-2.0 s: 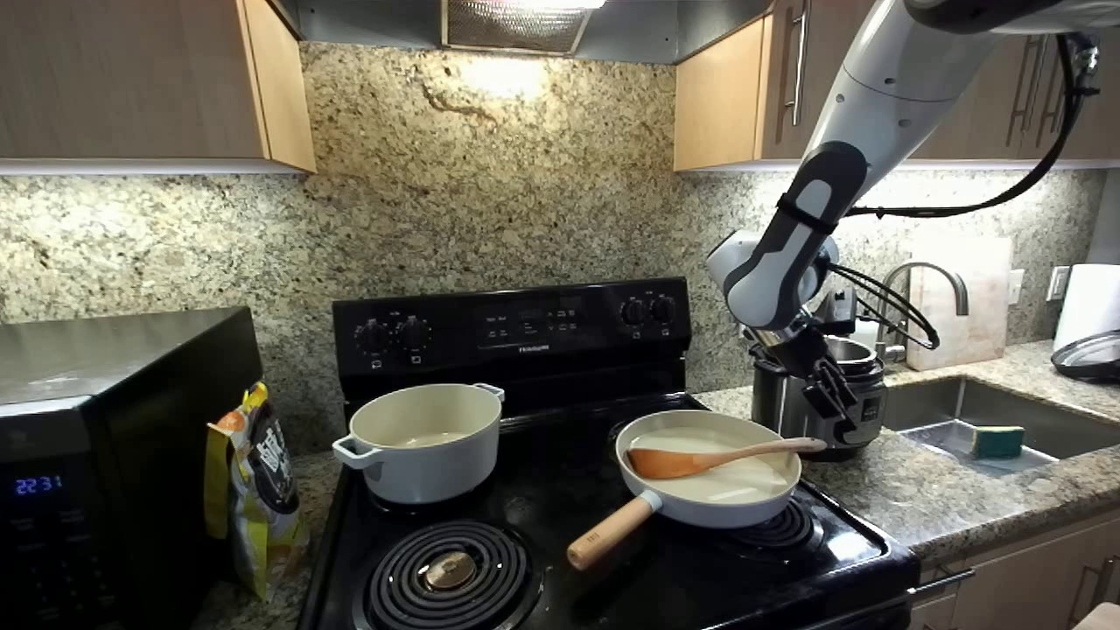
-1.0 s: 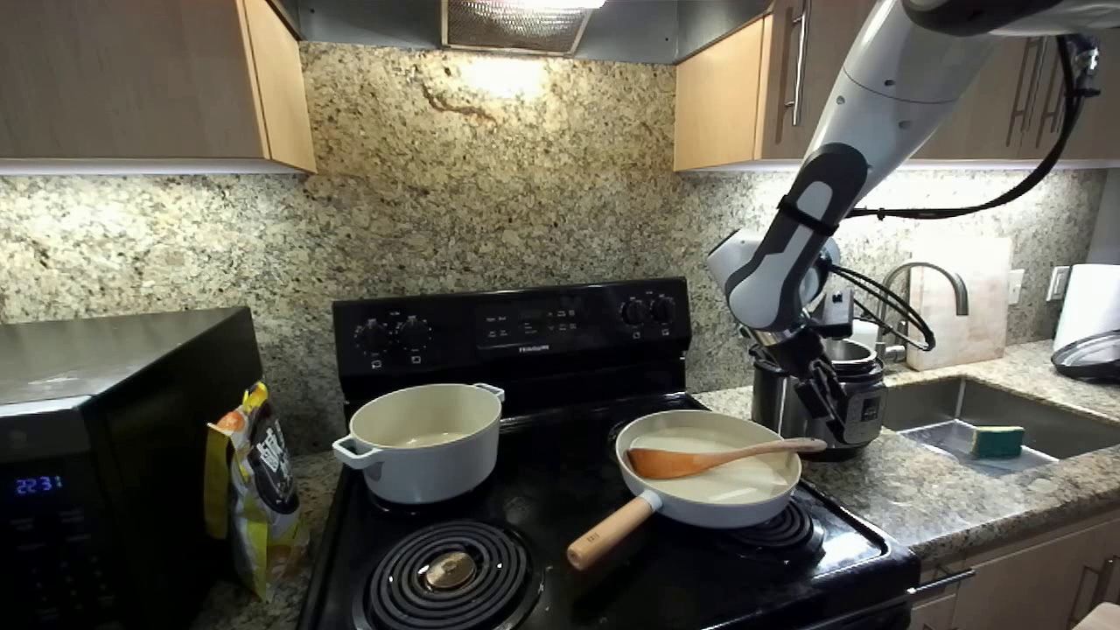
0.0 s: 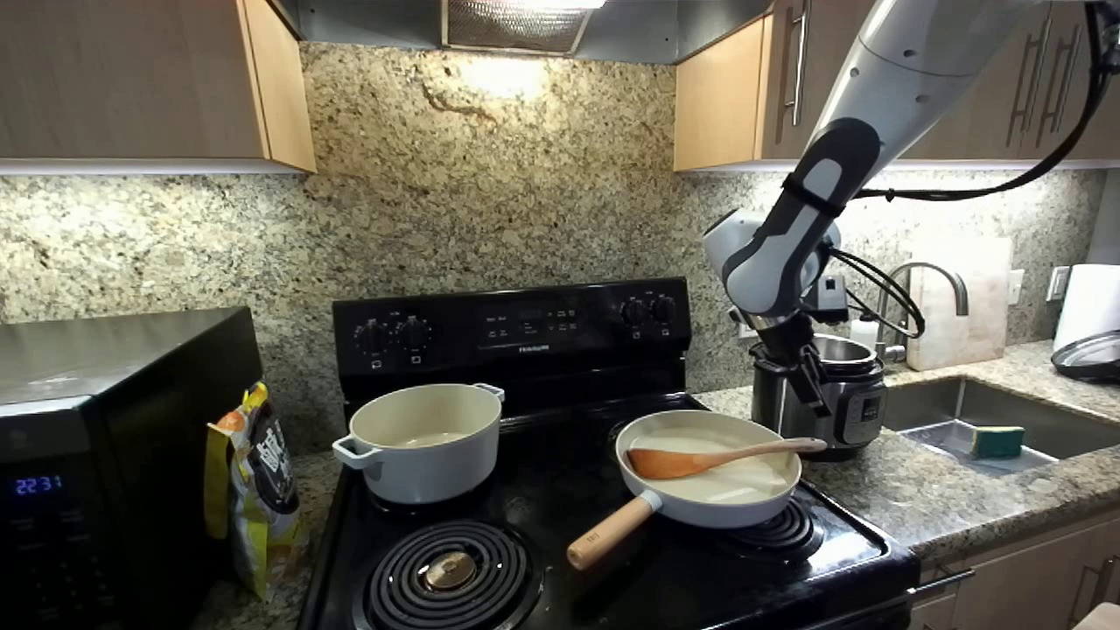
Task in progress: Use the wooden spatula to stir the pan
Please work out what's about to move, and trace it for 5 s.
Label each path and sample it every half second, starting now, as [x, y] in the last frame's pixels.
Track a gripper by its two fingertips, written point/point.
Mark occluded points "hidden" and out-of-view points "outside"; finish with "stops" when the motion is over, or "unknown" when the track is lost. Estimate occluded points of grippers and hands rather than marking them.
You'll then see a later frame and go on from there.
gripper: [825, 384]/[825, 414] [817, 400]/[821, 432] [819, 415]/[826, 447] [824, 423]/[831, 455] [823, 425]/[831, 457] [816, 429]/[826, 460] [812, 436]/[820, 463] [815, 445]/[819, 458] [822, 449]/[822, 449] [822, 445]/[822, 445] [823, 436]/[824, 437]

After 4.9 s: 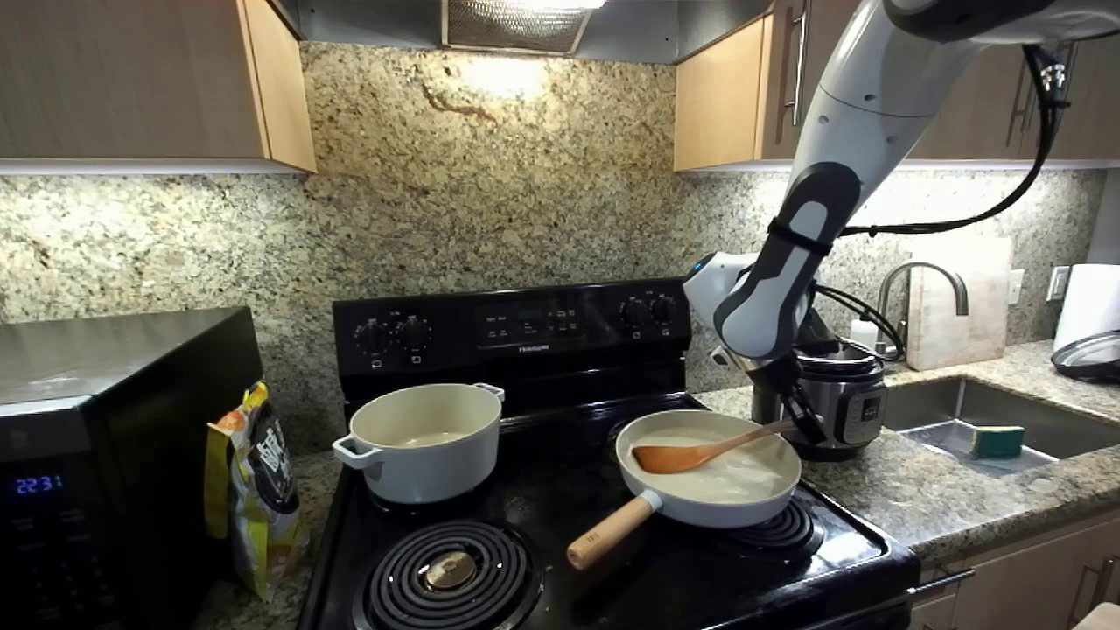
gripper: [823, 437]/[823, 438] [825, 434]/[825, 434] [826, 433]/[826, 434] [829, 435]/[829, 435] [830, 435]/[833, 441] [826, 425]/[834, 447] [819, 417]/[831, 449] [808, 424]/[822, 455] [805, 419]/[818, 451] [807, 419]/[819, 446] [813, 430]/[819, 442]

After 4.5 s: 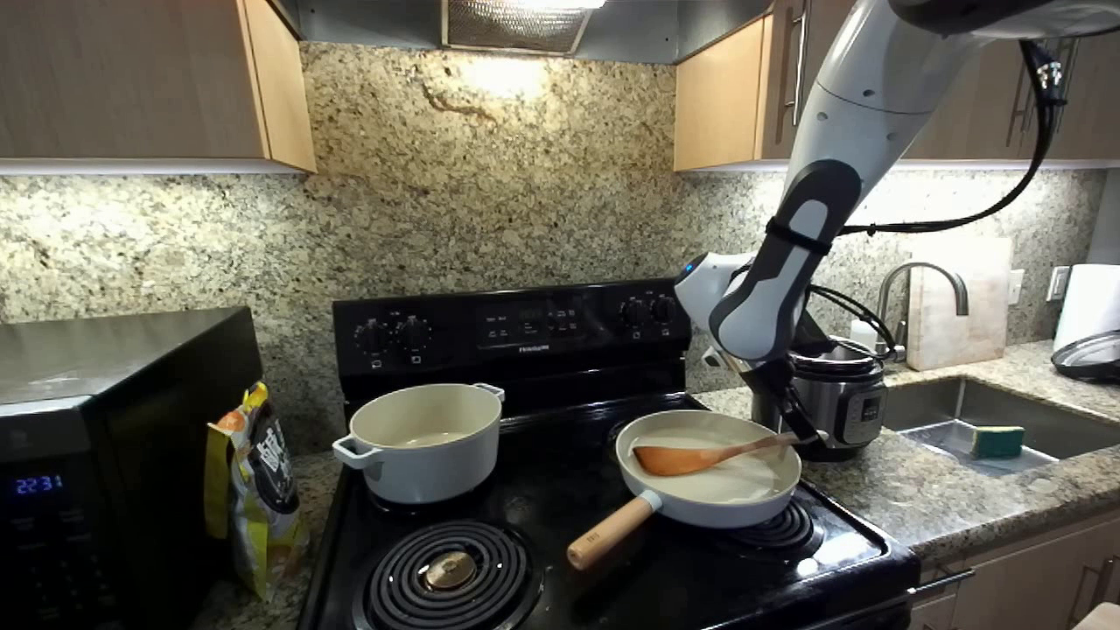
wooden spatula: [717, 453] [717, 452] [717, 452] [731, 443] [748, 433] [764, 422] [731, 424] [712, 438] [733, 451] [773, 454] [800, 427]
gripper: [807, 420]/[819, 446] [813, 430]/[818, 441] [814, 431]/[818, 440] [825, 426]/[829, 435] [855, 407]/[859, 415] [859, 376]/[862, 384] [817, 372]/[820, 380] [800, 391]/[804, 398] [825, 411]/[831, 418] [877, 417]/[883, 425] [910, 400]/[914, 408]

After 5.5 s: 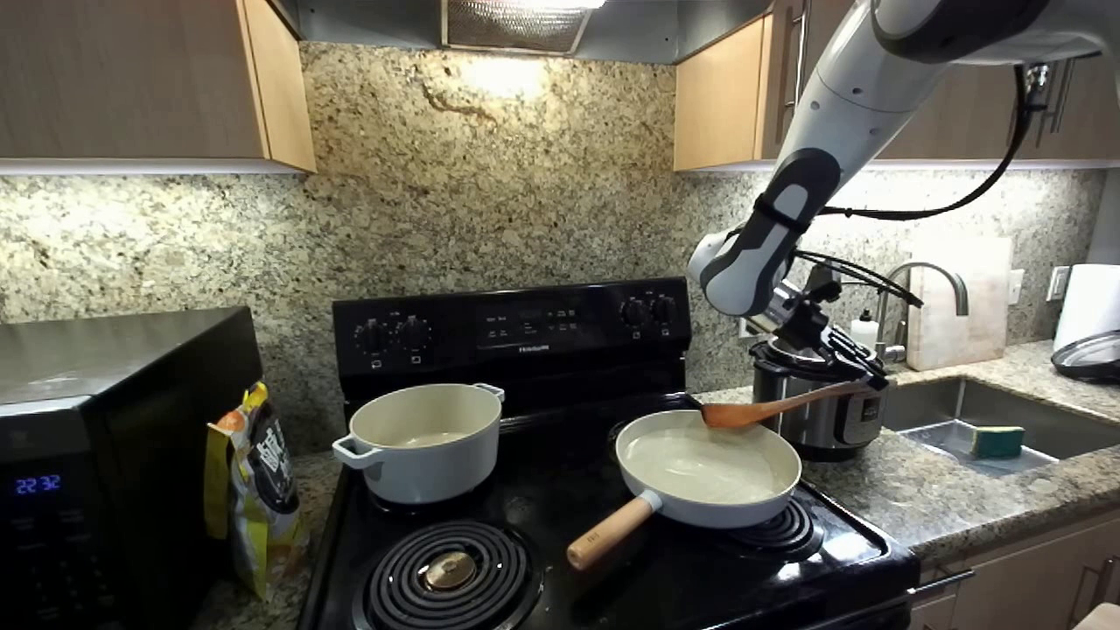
wooden spatula: [784, 404] [759, 404] [754, 408] [753, 426] [750, 429] [729, 436] [717, 451] [742, 469] [768, 459] [754, 456] [729, 455]
gripper: [882, 377]/[884, 385] [853, 374]/[854, 382] [852, 382]/[854, 390] [849, 398]/[851, 407] [849, 402]/[851, 410] [820, 399]/[822, 407] [812, 418]/[815, 427] [856, 445]/[862, 454] [887, 439]/[893, 449] [872, 426]/[877, 436] [823, 430]/[828, 440]

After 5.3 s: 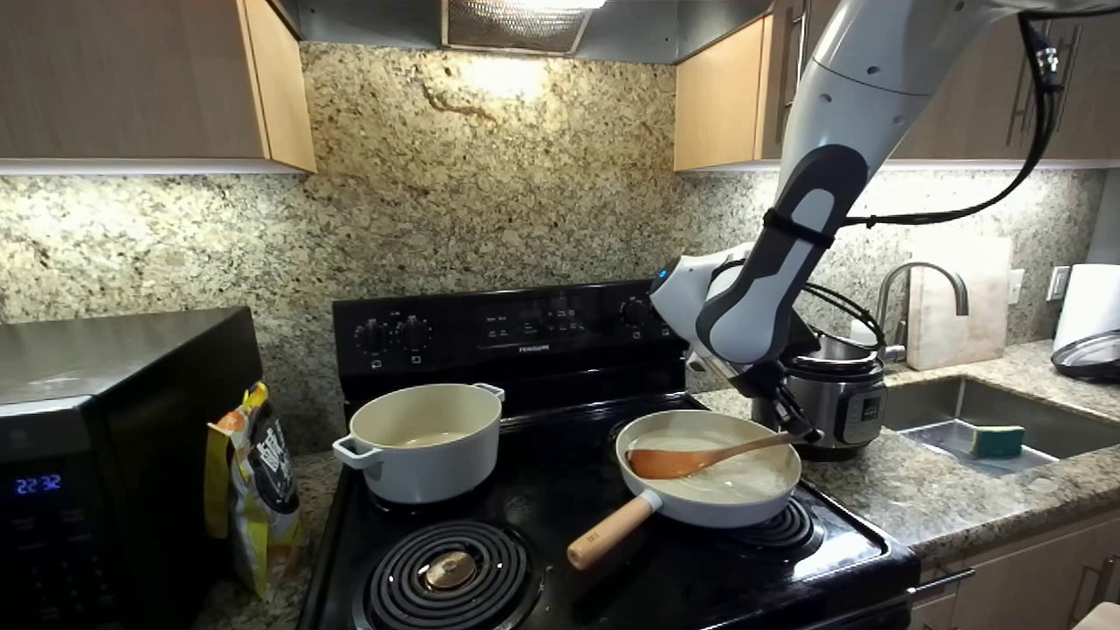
wooden spatula: [714, 455] [711, 447] [715, 437] [711, 434] [707, 436] [722, 455] [753, 467] [778, 456] [772, 436] [747, 434] [740, 454]
gripper: [809, 428]/[814, 438] [807, 413]/[812, 422] [810, 398]/[814, 406] [806, 388]/[809, 396] [802, 393]/[805, 401] [817, 415]/[821, 424] [869, 446]/[874, 455] [898, 430]/[901, 439] [877, 400]/[878, 407] [833, 393]/[834, 400] [809, 409]/[811, 417]

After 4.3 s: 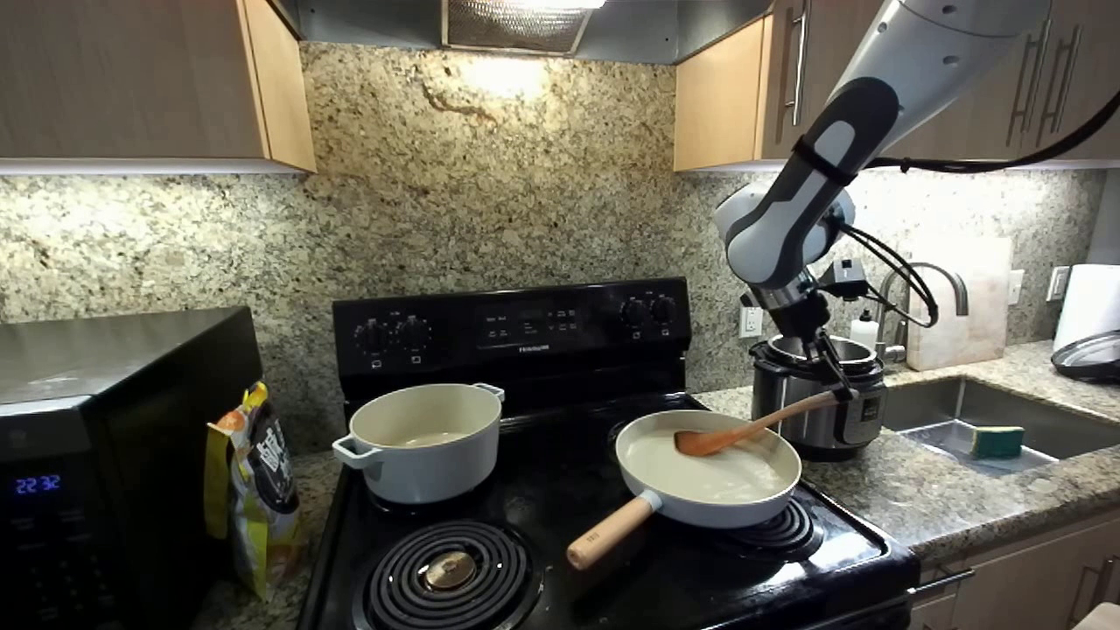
wooden spatula: [749, 427] [742, 447] [736, 468] [735, 482] [746, 485] [740, 481] [707, 463] stops
gripper: [847, 392]/[848, 399] [813, 400]/[814, 407] [819, 434]/[823, 442] [857, 453]/[864, 462] [870, 459]/[876, 469] [889, 454]/[893, 463] [972, 403]/[974, 409] [974, 386]/[975, 397] [974, 386]/[975, 397] [974, 386]/[975, 397] [963, 376]/[964, 396]

